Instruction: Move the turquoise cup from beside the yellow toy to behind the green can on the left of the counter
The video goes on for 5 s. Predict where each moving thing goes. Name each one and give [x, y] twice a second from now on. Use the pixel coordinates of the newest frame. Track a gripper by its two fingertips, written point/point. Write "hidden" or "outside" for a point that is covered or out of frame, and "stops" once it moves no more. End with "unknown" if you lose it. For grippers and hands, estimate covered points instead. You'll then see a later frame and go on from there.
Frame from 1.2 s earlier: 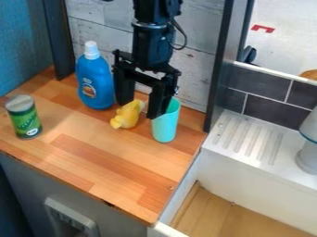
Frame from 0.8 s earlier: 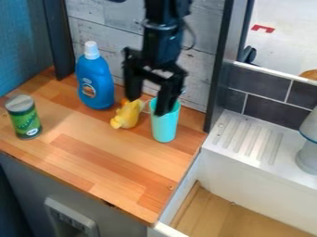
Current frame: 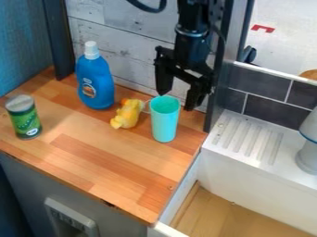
turquoise cup: [165, 119] [165, 119] [165, 119] [141, 94] [117, 70] [85, 49] [19, 41] [13, 61] [20, 78] [25, 86] [24, 90]
black robot gripper: [162, 94]/[189, 110] [163, 109]/[187, 125] [166, 116]/[184, 131] [143, 93]/[157, 105] [121, 70]/[131, 79] [89, 49]/[97, 56] [24, 39]/[32, 44] [19, 59]/[26, 64] [26, 75]/[33, 80] [30, 82]/[37, 87] [25, 86]/[44, 93]

